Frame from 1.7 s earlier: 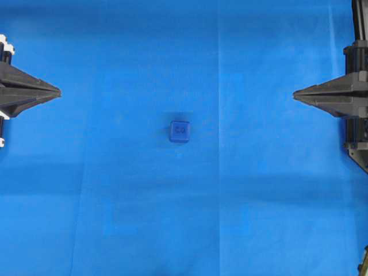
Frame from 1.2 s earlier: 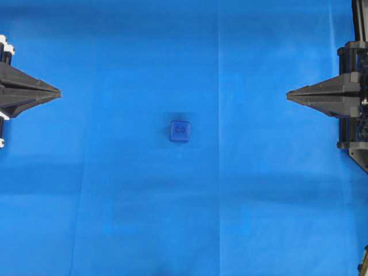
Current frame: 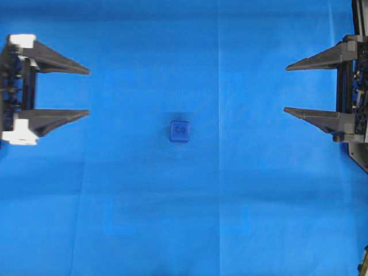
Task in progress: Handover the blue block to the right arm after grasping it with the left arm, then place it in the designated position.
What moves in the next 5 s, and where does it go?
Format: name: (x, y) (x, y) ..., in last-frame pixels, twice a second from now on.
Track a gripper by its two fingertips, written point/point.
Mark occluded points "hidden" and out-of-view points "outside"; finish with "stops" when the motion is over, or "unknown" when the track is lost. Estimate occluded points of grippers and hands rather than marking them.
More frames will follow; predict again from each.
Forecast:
robot's left gripper: (87, 66)/(84, 118) (163, 67)/(162, 118) (199, 69)/(200, 120) (200, 88)/(202, 134) (187, 102)/(189, 145) (187, 103)/(188, 146) (187, 102)/(188, 145) (187, 102)/(188, 145) (187, 110)/(189, 150) (190, 117)/(191, 155) (187, 119)/(189, 155)
robot's right gripper: (290, 116)/(288, 64) (288, 115)/(287, 64) (286, 116)/(285, 65) (286, 115)/(285, 64) (285, 114)/(285, 63) (285, 114)/(284, 63) (284, 114)/(284, 64) (284, 114)/(284, 64) (283, 115)/(282, 64) (280, 116)/(280, 66) (279, 116)/(279, 67)

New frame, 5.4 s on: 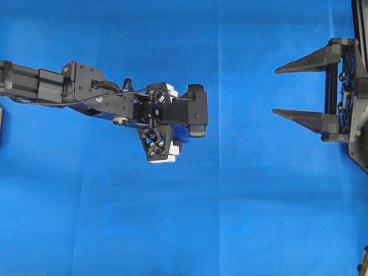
blue block: (179, 132) (179, 132) (178, 128) (178, 119) (177, 116) (177, 116) (171, 112) (161, 106) (151, 99) stops
robot's left gripper: (186, 122)/(187, 153) (186, 129)/(186, 148) (184, 125)/(185, 145) (186, 112)/(187, 135) (185, 110)/(186, 134) (185, 110)/(185, 134) (187, 110)/(187, 134) (180, 102)/(180, 128) (158, 88)/(157, 116) stops

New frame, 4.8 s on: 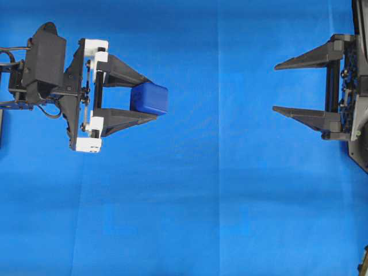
robot's right gripper: (277, 115)/(277, 64) (275, 118)/(277, 65) (274, 116)/(280, 81) (274, 116)/(280, 87) (274, 116)/(281, 87) (274, 116)/(280, 87) (243, 118)/(244, 88) (183, 116)/(172, 86) (150, 114)/(135, 84) (148, 111)/(138, 94) (149, 112)/(139, 95)

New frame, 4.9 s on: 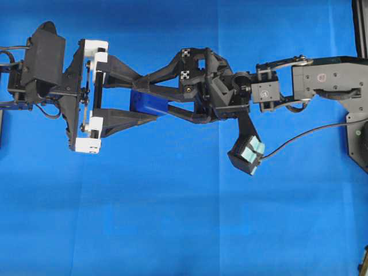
blue block: (149, 99) (149, 101) (171, 99) (198, 96) (211, 95) (212, 96) (220, 92) (227, 93) (229, 97) (230, 97) (233, 109)
robot's left gripper: (157, 88)/(156, 116) (158, 75)/(156, 124) (158, 72)/(157, 123) stops
robot's right gripper: (149, 112)/(139, 95) (149, 112)/(139, 95) (152, 112)/(142, 95) (193, 106)/(186, 88) (210, 102)/(204, 84) (210, 106)/(205, 80) (213, 107)/(211, 74) (226, 113)/(224, 81) (226, 114)/(224, 82) (226, 114)/(224, 82) (227, 117)/(224, 85)

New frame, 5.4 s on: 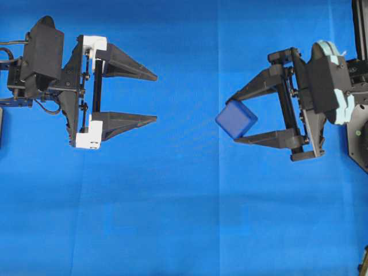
blue block: (236, 120) (240, 127) (241, 128) (241, 128) (236, 126) (217, 121) (197, 119) (184, 120) (178, 121) (180, 123) (184, 124)
robot's right gripper: (235, 136)/(230, 106) (240, 144)/(234, 116) (240, 144)/(234, 116) (240, 144)/(234, 116) (240, 144)/(235, 116) (213, 137)/(212, 112) (193, 133)/(197, 112) (178, 135)/(184, 115) (172, 136)/(178, 117) (172, 136)/(178, 117) (170, 143)/(180, 112)

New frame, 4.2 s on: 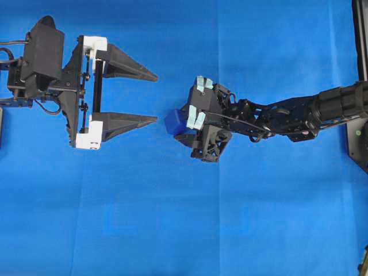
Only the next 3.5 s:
blue block: (177, 122) (182, 123) (186, 125) stops
robot's right gripper: (172, 137)/(178, 117) (172, 137)/(178, 117) (169, 143)/(179, 112) (181, 138)/(188, 102) (226, 126)/(226, 83) (240, 124)/(239, 80) (239, 120)/(239, 73) (239, 115)/(239, 65)

